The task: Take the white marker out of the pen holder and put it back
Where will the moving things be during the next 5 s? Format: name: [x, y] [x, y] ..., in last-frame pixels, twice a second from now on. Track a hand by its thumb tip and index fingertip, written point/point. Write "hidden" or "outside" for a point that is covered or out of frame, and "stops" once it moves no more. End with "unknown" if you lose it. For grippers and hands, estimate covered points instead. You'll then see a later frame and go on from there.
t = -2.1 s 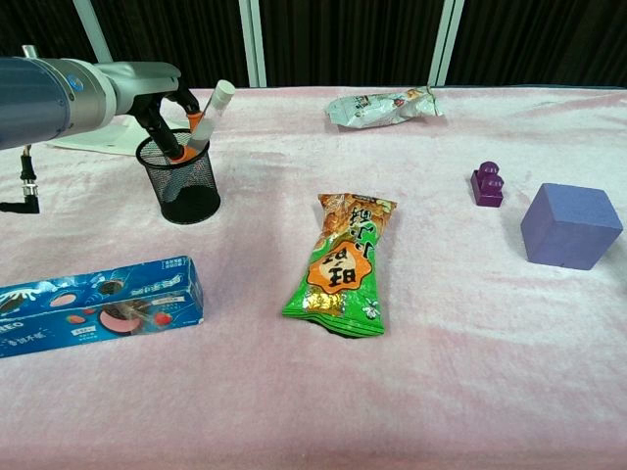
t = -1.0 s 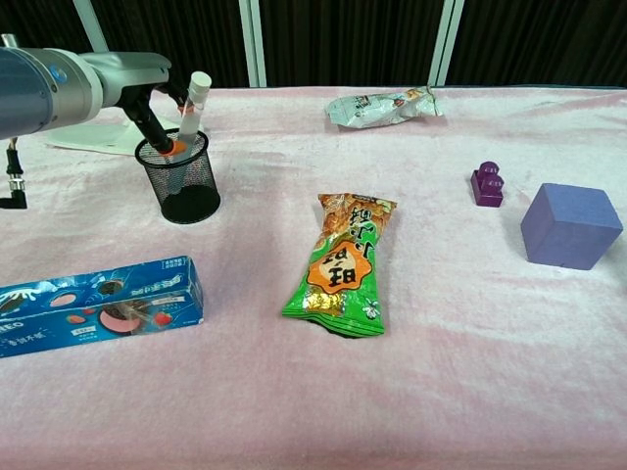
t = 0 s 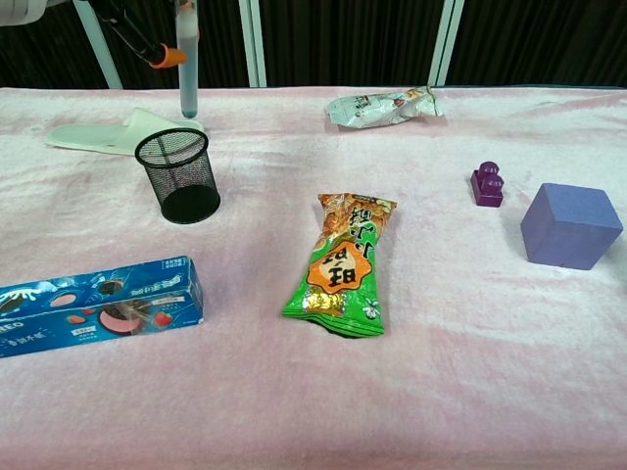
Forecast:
translucent tube with white cap: [187, 37] [192, 15] [258, 13] [338, 7] [225, 12] hidden hidden hidden hidden hidden hidden
robot hand with orange fingertips: [182, 57]/[187, 18] [181, 43]/[192, 4] [224, 31]/[232, 0] outside [204, 0]/[208, 0] outside outside outside outside outside outside

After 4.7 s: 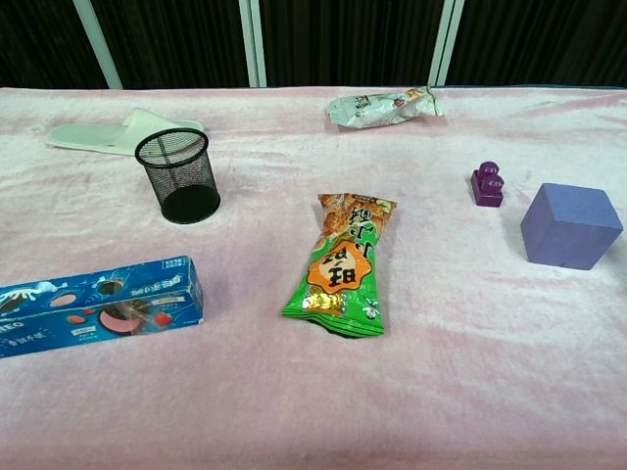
translucent tube with white cap: hidden hidden hidden [111, 12] [117, 37] [141, 74] [158, 107] [165, 124] [172, 131] [184, 139] [195, 139]
robot hand with orange fingertips: outside outside outside [97, 5]/[106, 0] [110, 42]/[121, 25] [138, 88]/[149, 69] [155, 124]/[164, 104] [160, 139]/[169, 117] [166, 145]/[175, 122] [175, 152]/[184, 127] [177, 148]/[192, 125]

